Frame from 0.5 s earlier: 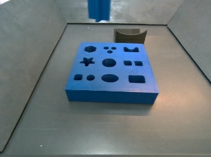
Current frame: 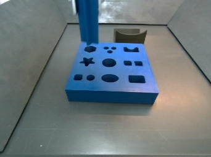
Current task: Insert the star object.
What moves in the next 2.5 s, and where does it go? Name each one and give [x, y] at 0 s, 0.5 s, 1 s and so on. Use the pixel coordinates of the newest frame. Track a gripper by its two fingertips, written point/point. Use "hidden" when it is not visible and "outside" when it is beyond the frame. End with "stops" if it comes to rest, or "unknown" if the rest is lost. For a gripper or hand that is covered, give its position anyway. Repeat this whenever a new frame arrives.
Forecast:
blue star peg: [88, 20] [87, 39] [85, 45] [84, 46] stops
robot gripper: [76, 14]/[99, 14] [77, 35]/[96, 35] [76, 43]/[94, 43] [75, 45]/[93, 44] [76, 46]/[94, 44] [76, 46]/[94, 44]

